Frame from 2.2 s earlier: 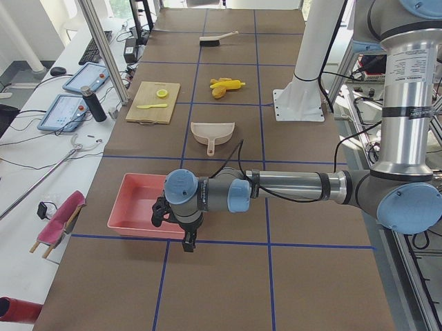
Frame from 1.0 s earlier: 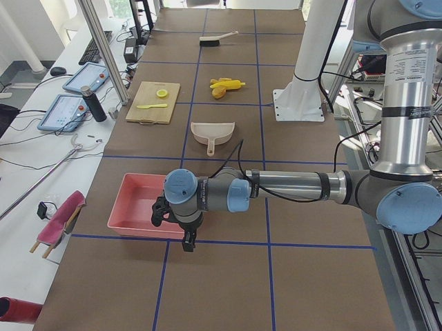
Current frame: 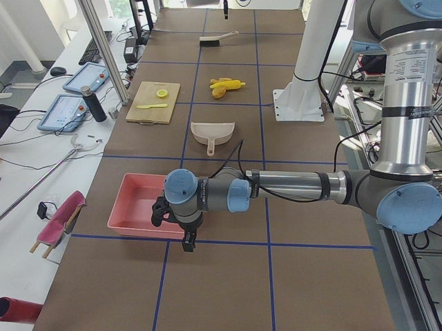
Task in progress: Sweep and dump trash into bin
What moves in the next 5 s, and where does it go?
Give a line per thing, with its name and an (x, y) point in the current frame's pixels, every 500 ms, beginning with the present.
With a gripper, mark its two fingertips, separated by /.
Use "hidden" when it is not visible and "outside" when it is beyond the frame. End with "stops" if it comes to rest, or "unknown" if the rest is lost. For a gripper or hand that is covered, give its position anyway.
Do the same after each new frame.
hand brush with black bristles: (215, 40) (215, 40) (215, 40) (215, 40) (215, 40) (213, 37) (210, 33) (208, 27) (209, 24) (210, 22) (211, 21)
robot's left gripper: (192, 245)/(197, 220) (191, 243)/(196, 218) (187, 218)/(193, 195) (181, 182)/(188, 161) (182, 153)/(196, 138) (190, 140)/(208, 132) (194, 139)/(213, 135) (200, 145)/(219, 143) (200, 144)/(218, 142) (203, 149)/(221, 146) (206, 151)/(222, 149)
robot's right gripper: (227, 23)/(227, 18) (229, 34)/(228, 29) (229, 42)/(227, 36) (230, 44)/(228, 38) (228, 44)/(228, 42) (227, 44)/(226, 42) (222, 38)/(221, 36) (222, 34)/(222, 32) (221, 27)/(221, 26) (223, 25)/(223, 25) (226, 27)/(226, 26)

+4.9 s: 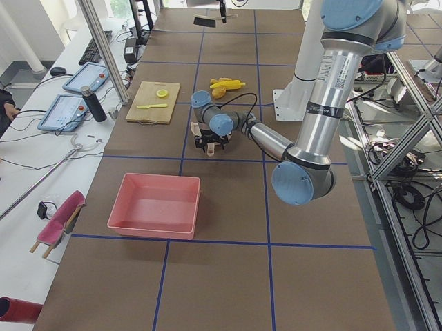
beige dustpan: (212, 134) (211, 130) (210, 126) (214, 118) (218, 109) (221, 105) stops
hand brush with black bristles: (211, 20) (214, 26) (217, 32) (222, 39) (228, 47) (233, 52) (238, 57) (240, 61) (240, 66) (238, 69) (237, 74)
robot's left gripper: (205, 151)/(222, 149) (214, 150)/(215, 150) (214, 144)/(214, 144) (210, 123)/(210, 123) (218, 117)/(218, 117) stops
robot's right gripper: (225, 27)/(225, 26) (226, 27)/(227, 27) (230, 35)/(231, 34) (237, 45)/(237, 44) (244, 52)/(244, 51) (246, 54)/(246, 54) (250, 60)/(250, 60) (253, 65)/(252, 65) (251, 68)/(251, 68) (247, 71)/(247, 71) (245, 76)/(245, 75)

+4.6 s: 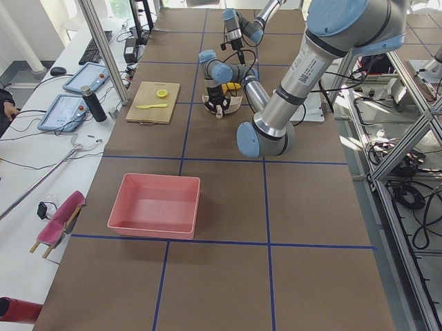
hand brush with black bristles: (238, 70) (237, 75) (236, 80) (235, 84) (234, 82) (232, 73) (232, 70) (235, 73) (238, 76) (239, 80) (239, 85)
yellow toy corn cob: (228, 85) (229, 88) (229, 91) (228, 93) (226, 94) (225, 92) (223, 92) (221, 92) (220, 92) (218, 94) (216, 96)
robot's right gripper: (246, 72)/(246, 72) (245, 78)/(245, 77) (246, 83)/(246, 82) (247, 90)/(247, 90) (247, 92)/(247, 91) (241, 79)/(241, 79) (236, 70)/(237, 70) (245, 71)/(246, 71) (254, 80)/(254, 79) (252, 88)/(252, 87) (252, 92)/(251, 92)

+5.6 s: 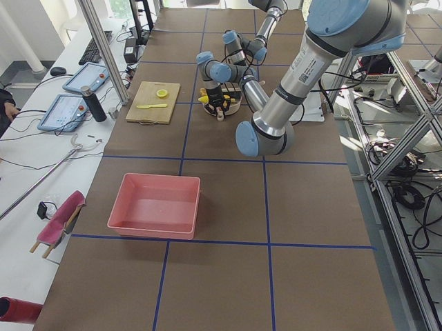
beige dustpan: (222, 105) (221, 105) (221, 105) (220, 105) (220, 105) (220, 105) (220, 105) (220, 105) (217, 104) (213, 101) (210, 98)
hand brush with black bristles: (238, 90) (229, 83) (220, 76) (211, 70) (213, 73) (209, 78) (210, 83) (216, 88) (218, 87) (218, 82) (218, 77)
yellow toy corn cob: (214, 99) (214, 99) (213, 99) (213, 99) (212, 99) (212, 99) (213, 99) (214, 100) (212, 98) (209, 94) (205, 91)
robot's left gripper: (222, 119)/(222, 119) (222, 119)/(222, 119) (222, 118)/(222, 118) (221, 118)/(221, 118) (221, 118)/(221, 118) (221, 118)/(221, 118) (221, 119)/(221, 119) (221, 119)/(221, 119) (219, 116)/(219, 116) (215, 113)/(215, 113) (211, 111)/(211, 111)
robot's right gripper: (253, 94)/(252, 93) (253, 93)/(253, 92) (244, 87)/(244, 86) (227, 77)/(228, 76) (229, 77)/(228, 77) (225, 81)/(224, 80) (227, 88)/(226, 87) (235, 95)/(234, 94) (240, 97)/(239, 96) (241, 92)/(240, 91) (235, 86)/(235, 85)

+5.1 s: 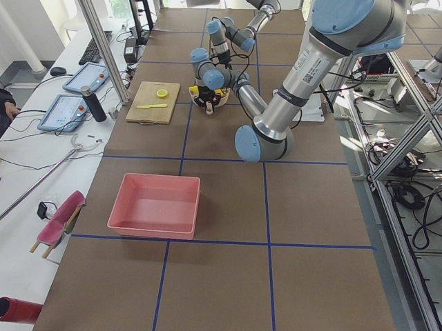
beige dustpan: (209, 97) (205, 94) (195, 91) (174, 88) (163, 101) (156, 122) (149, 142) (154, 166) (159, 191) (157, 206) (157, 211)
hand brush with black bristles: (218, 77) (209, 64) (203, 50) (205, 37) (214, 35) (225, 37) (236, 39) (234, 39) (232, 40) stops
yellow toy corn cob: (205, 90) (201, 87) (192, 83) (171, 79) (160, 93) (151, 113) (143, 134) (148, 158) (152, 182) (149, 197) (147, 198)
toy potato: hidden hidden hidden (175, 85) (171, 100) (165, 121) (160, 141) (165, 164) (171, 188) (167, 202) (161, 205)
toy ginger root: hidden hidden hidden hidden hidden hidden (146, 127) (151, 150) (157, 174) (156, 188) (159, 191)
robot's left gripper: (210, 111)/(210, 111) (207, 109)/(207, 109) (207, 106)/(207, 106) (193, 104)/(193, 104) (174, 110)/(174, 110) (173, 129)/(173, 129) (184, 159)/(184, 159) (197, 181)/(197, 181) (203, 204)/(203, 204) (194, 218)/(194, 218) (191, 219)/(191, 219)
robot's right gripper: (235, 86)/(235, 84) (227, 76)/(228, 75) (213, 55)/(214, 54) (217, 40)/(218, 39) (230, 40)/(230, 38) (245, 42)/(245, 40) (250, 41)/(250, 40) (249, 41)/(249, 40) (247, 44)/(247, 42) (246, 45)/(245, 43) (244, 46)/(244, 44)

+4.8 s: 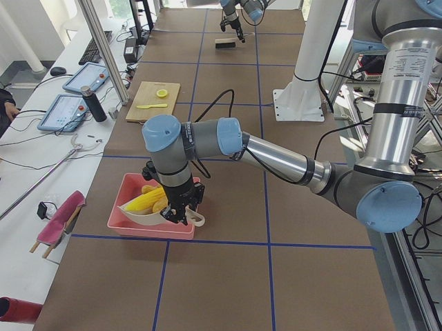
beige dustpan: (152, 210) (164, 213) (175, 216) (172, 205) (170, 194) (169, 174) (171, 138) (185, 122) (199, 119) (202, 123) (205, 127)
yellow toy corn cob: (144, 201) (151, 194) (157, 188) stops
toy potato: (161, 205) hidden hidden hidden hidden (179, 226) stops
toy ginger root: (152, 190) (167, 192) (181, 194) hidden hidden hidden (181, 194) stops
robot's left gripper: (190, 219)/(190, 219) (195, 220)/(195, 220) (202, 226)/(202, 226) (203, 225)/(203, 225) (203, 218)/(203, 218) (187, 191)/(187, 191) (181, 156)/(181, 156) (196, 136)/(196, 136) (209, 136)/(209, 136) (212, 142)/(212, 142) (210, 145)/(210, 145)
robot's right gripper: (245, 45)/(245, 43) (244, 46)/(243, 44) (241, 46)/(241, 39) (230, 35)/(231, 28) (222, 15)/(223, 8) (225, 8)/(227, 1) (225, 8)/(227, 2) (223, 10)/(224, 4) (223, 12)/(224, 5) stops

